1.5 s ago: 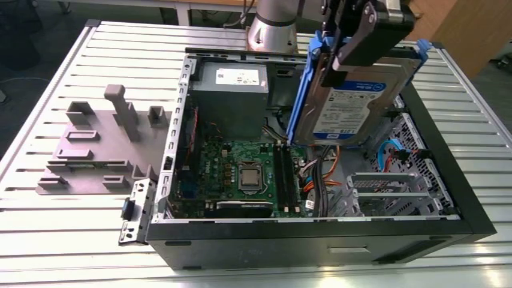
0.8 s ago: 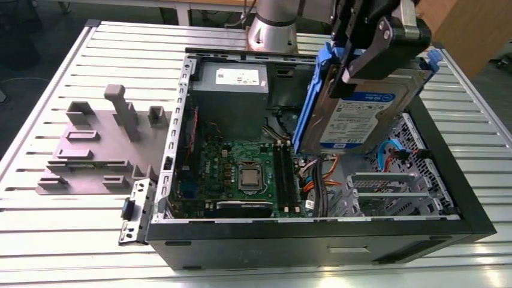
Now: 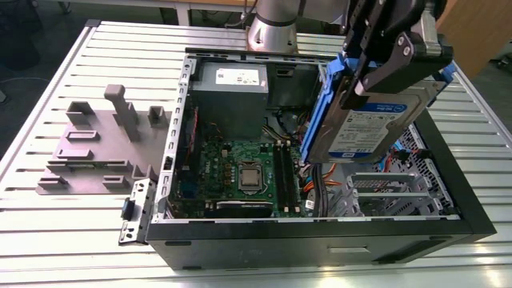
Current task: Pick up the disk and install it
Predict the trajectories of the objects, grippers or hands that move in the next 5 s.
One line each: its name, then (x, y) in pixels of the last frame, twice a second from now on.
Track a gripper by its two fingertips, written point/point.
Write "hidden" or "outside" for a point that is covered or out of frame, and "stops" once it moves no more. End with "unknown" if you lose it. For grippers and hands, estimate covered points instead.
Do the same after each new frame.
hard disk in blue caddy: (372, 113) (377, 117) (382, 122) (387, 126) (394, 131) (401, 134) (406, 135) (409, 136) (413, 137) (418, 139) (420, 140)
gripper: (341, 86)/(347, 104) (347, 91)/(353, 110) (354, 95)/(361, 114) (360, 100)/(367, 119) (368, 104)/(376, 124) (376, 107)/(384, 126) (383, 108)/(392, 128) (388, 109)/(396, 129) (391, 111)/(400, 130) (399, 112)/(408, 132) (403, 114)/(413, 133)

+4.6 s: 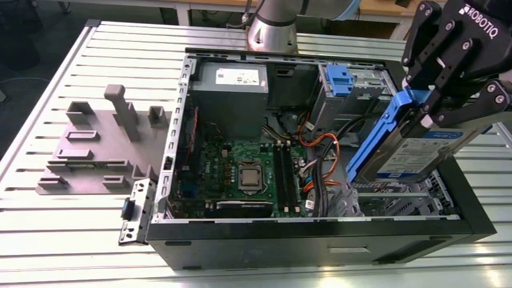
hard disk in blue caddy: (418, 139) (420, 140) (421, 142) (423, 143) (424, 144) (423, 146) (422, 147) stops
gripper: (400, 113)/(409, 132) (404, 114)/(413, 134) (407, 116)/(416, 135) (408, 118)/(417, 137) (406, 120)/(416, 139) (405, 122)/(414, 141) (404, 124)/(413, 142) (403, 125)/(412, 144) stops

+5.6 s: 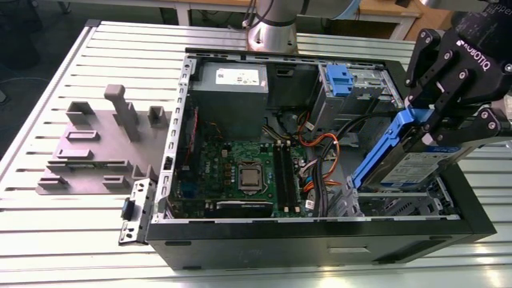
hard disk in blue caddy: (419, 150) (398, 174) (385, 189) (383, 190) (381, 192) stops
gripper: (402, 128)/(411, 147) (402, 128)/(411, 147) (398, 129)/(409, 153) (395, 134)/(405, 157) (393, 144)/(398, 156) (392, 154)/(392, 154) (389, 158)/(389, 158) (385, 162)/(386, 162) (384, 163)/(384, 164) stops

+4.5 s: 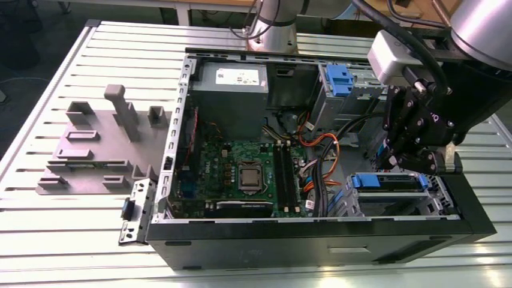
gripper: (383, 165)/(383, 165) (383, 165)/(383, 165) (384, 165)/(384, 166) (390, 165)/(390, 166) (396, 165)/(396, 165) (401, 165)/(401, 165) (402, 164)/(403, 164) (406, 161)/(406, 161) (407, 160)/(407, 160) (411, 159)/(411, 159) (415, 158)/(416, 158)

